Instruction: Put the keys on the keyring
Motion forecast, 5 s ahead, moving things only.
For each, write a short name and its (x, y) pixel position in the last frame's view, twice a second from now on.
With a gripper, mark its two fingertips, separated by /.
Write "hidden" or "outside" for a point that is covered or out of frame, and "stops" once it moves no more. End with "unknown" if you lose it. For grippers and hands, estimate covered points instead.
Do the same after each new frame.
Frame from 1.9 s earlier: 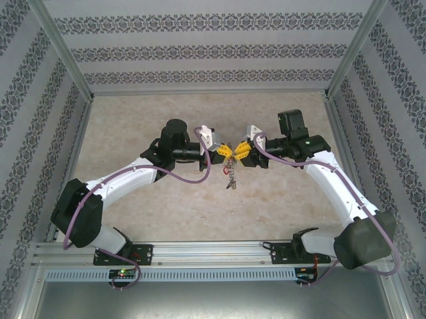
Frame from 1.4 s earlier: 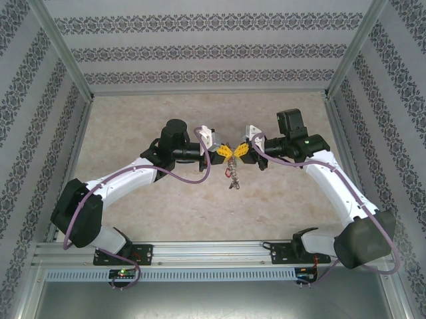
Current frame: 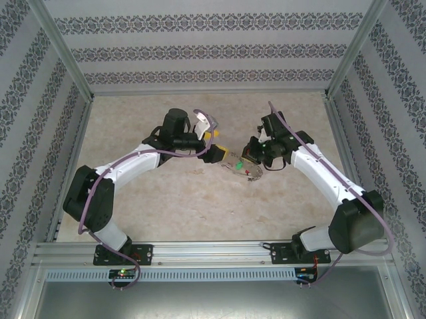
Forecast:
large metal keyring: (241, 165) (233, 164) (226, 163) (222, 164) stops
key with green tag: (239, 165) (231, 163) (223, 162) (219, 163) (218, 166) (218, 165) (218, 165) (216, 164) hidden hidden hidden
key with red tag: (248, 172) (239, 172) (230, 173) (225, 174) (223, 177) (224, 178) (225, 179) (225, 178) (225, 177) hidden hidden
key with black tag: (252, 179) (242, 182) (233, 185) (226, 187) (222, 189) (226, 188) (227, 190) (228, 189) (228, 189) (231, 191) (230, 186)
robot's left gripper: (219, 135)/(228, 152) (222, 150)/(226, 162) (220, 158)/(224, 170) (221, 161)/(224, 171) (218, 165)/(219, 174) (214, 164)/(216, 173) (213, 161)/(217, 172) (215, 159)/(217, 167) (218, 164)/(218, 165) (216, 167)/(216, 168) (214, 163)/(216, 170)
robot's right gripper: (243, 157)/(243, 157) (236, 156)/(236, 156) (226, 157)/(227, 157) (223, 157)/(223, 157) (222, 158)/(222, 158) (223, 159)/(223, 160) (223, 160)/(223, 160) (222, 159)/(222, 159) (220, 159)/(220, 160) (223, 161)/(223, 161) (221, 158)/(221, 158)

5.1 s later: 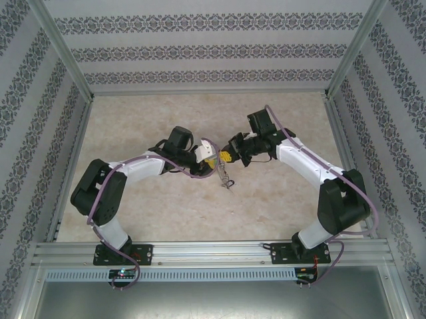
key with black tag: (229, 184) (227, 187) (227, 187) (223, 189) (220, 190) (221, 190) (221, 191) stops
robot's left gripper: (215, 163)/(216, 170) (212, 152)/(214, 161) (213, 155)/(215, 161) (213, 157)/(214, 161) (213, 158)/(213, 158) (212, 163)/(212, 163) (216, 160)/(216, 160) stops
robot's right gripper: (221, 156)/(221, 157) (218, 157)/(218, 157) (216, 157)/(216, 158) (215, 156)/(215, 156) (212, 156)/(212, 156) (223, 145)/(226, 149) (224, 160)/(225, 155) (221, 165)/(222, 159) (221, 161)/(221, 156) stops

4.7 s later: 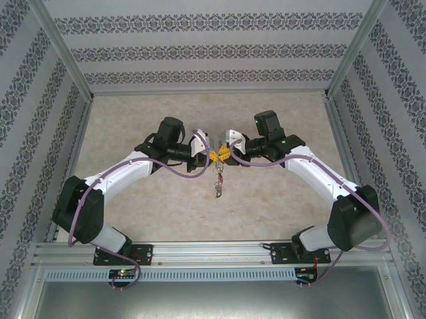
large metal keyring: (219, 165) (219, 165) (220, 161) (219, 154) (218, 151) (212, 151) (212, 149) (213, 147) (213, 145) (208, 144) (206, 147)
key with green tag: hidden (217, 163) (218, 161) (218, 153) (215, 147) (210, 148) (209, 147) (208, 144) (207, 142) stops
key with red tag: (221, 179) (221, 178) (224, 173) (224, 166) (218, 162) (212, 163) (210, 161) (214, 158) (216, 156) (211, 154) (210, 158)
key with black tag: (218, 193) (218, 192) (219, 187) (214, 182) (220, 177) (201, 176) (199, 173) (205, 174) (209, 173) (206, 170) (203, 170)
robot's left gripper: (218, 159)/(218, 160) (218, 159)/(218, 160) (218, 155)/(219, 162) (214, 150)/(215, 156) (206, 137)/(208, 145) (209, 135)/(210, 140) (209, 137)/(210, 146) (209, 141)/(210, 142) (208, 137)/(210, 143) (200, 129)/(203, 137) (202, 126)/(204, 132)
robot's right gripper: (220, 158)/(220, 153) (219, 159)/(219, 157) (220, 155)/(220, 155) (221, 143)/(221, 143) (219, 142)/(219, 142) (216, 142)/(216, 142) (215, 139)/(215, 139) (212, 137)/(212, 136) (208, 131)/(208, 131) stops

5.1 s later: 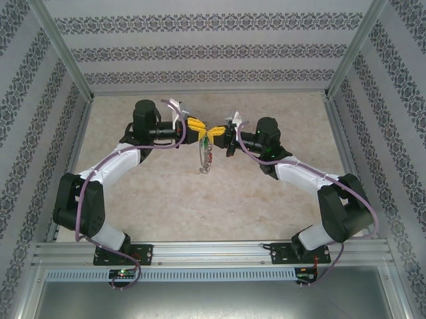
large metal keyring: (206, 148) (208, 147) (212, 151) (210, 160) (212, 164) (213, 162) (212, 156) (206, 155) (208, 153) (207, 156) (206, 160)
key with green tag: (206, 141) (207, 144) (208, 148) (208, 154) (209, 158) (209, 156) (209, 151) (205, 150) (206, 149) (205, 152) (204, 154)
key with red tag: (210, 159) (214, 158) hidden hidden hidden (220, 171) (218, 165) (203, 165) (211, 165) (211, 167) (210, 170)
key with black tag: (203, 171) (206, 174) (214, 172) (209, 184) (212, 187) (220, 185) (217, 181) (196, 182) (206, 178) (203, 178) (206, 189)
robot's left gripper: (205, 127)/(206, 132) (207, 135)/(207, 136) (206, 142)/(206, 142) (207, 149)/(207, 149) (210, 154)/(210, 154) (210, 151)/(210, 156) (207, 147)/(207, 152) (207, 143)/(207, 146) (207, 143)/(207, 146) (206, 147)/(206, 147) (205, 151)/(205, 151)
robot's right gripper: (208, 134)/(208, 133) (208, 134)/(208, 134) (208, 142)/(209, 140) (216, 151)/(217, 144) (211, 156)/(211, 152) (212, 151)/(212, 151) (212, 145)/(212, 145) (210, 144)/(210, 144) (209, 145)/(209, 144) (210, 147)/(210, 144) (212, 154)/(212, 147)

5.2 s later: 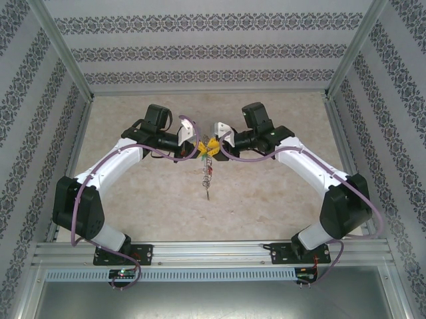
large metal keyring: (206, 161) (208, 161) (207, 154) (207, 151) (206, 147) (206, 142) (206, 137) (202, 144) (199, 151) (199, 153) (200, 154)
key with green tag: (204, 156) (204, 156) hidden (204, 144) (202, 143) (200, 142) (198, 142) (198, 144) (197, 146) (197, 148) (197, 151)
key with red tag: (210, 171) (213, 171) (208, 167) (210, 162) (211, 158) (211, 153) (210, 148) (205, 155) (199, 162) (201, 163) (203, 164)
key with black tag: (208, 193) (208, 190) (201, 179) (197, 176) (201, 173) (209, 170) (217, 166) (208, 173) (199, 181) (202, 183) (204, 184)
robot's left gripper: (206, 151)/(206, 152) (206, 152)/(206, 152) (206, 146)/(207, 151) (201, 146)/(202, 153) (202, 139)/(203, 146) (203, 137)/(204, 141) (202, 136)/(203, 141) (194, 134)/(196, 142) (190, 132)/(193, 141) (192, 136)/(194, 145) (198, 142)/(199, 147)
robot's right gripper: (208, 154)/(209, 148) (207, 150)/(207, 150) (207, 145)/(207, 145) (209, 138)/(209, 138) (205, 139)/(205, 138) (196, 132)/(196, 132) (194, 129)/(194, 129) (198, 134)/(198, 134) (200, 140)/(200, 140) stops

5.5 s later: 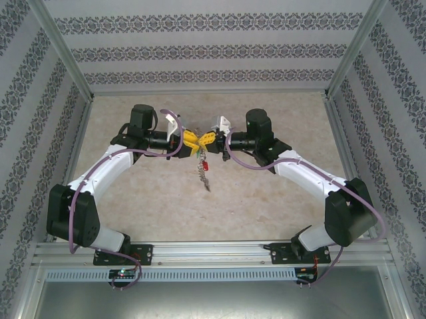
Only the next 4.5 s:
large metal keyring: (200, 156) (197, 154) (198, 153) (201, 146) (208, 134) (203, 128) (202, 126) (201, 120) (202, 120) (210, 128)
key with green tag: (198, 154) (194, 152) (194, 150) (198, 143) (201, 127) (202, 125) (199, 124) (198, 122) (199, 120) hidden
key with red tag: (206, 165) (198, 165) (194, 164) (208, 157) (214, 141) (212, 137) (206, 137) (202, 130) (203, 130) (208, 138)
key with red and white tag: hidden hidden hidden (203, 136) hidden hidden (206, 116) (210, 110) (211, 109) (218, 117)
key with black tag: (207, 186) (194, 184) (186, 177) (206, 169) (219, 152) (204, 156) (192, 158) (193, 145) (196, 147) (204, 156)
robot's left gripper: (199, 141)/(199, 148) (199, 143)/(199, 147) (199, 144)/(199, 145) (199, 136)/(199, 137) (200, 120)/(201, 120) (201, 116)/(201, 117) (202, 115)/(202, 115) (202, 108)/(202, 108) (202, 105)/(202, 105) (198, 109)/(201, 113)
robot's right gripper: (200, 143)/(200, 143) (200, 144)/(200, 144) (199, 144)/(200, 139) (213, 125)/(219, 118) (230, 124)/(235, 127) (207, 129)/(211, 137) (201, 135)/(204, 144) (194, 127)/(196, 135) (195, 125)/(196, 129) (210, 136)/(211, 139)

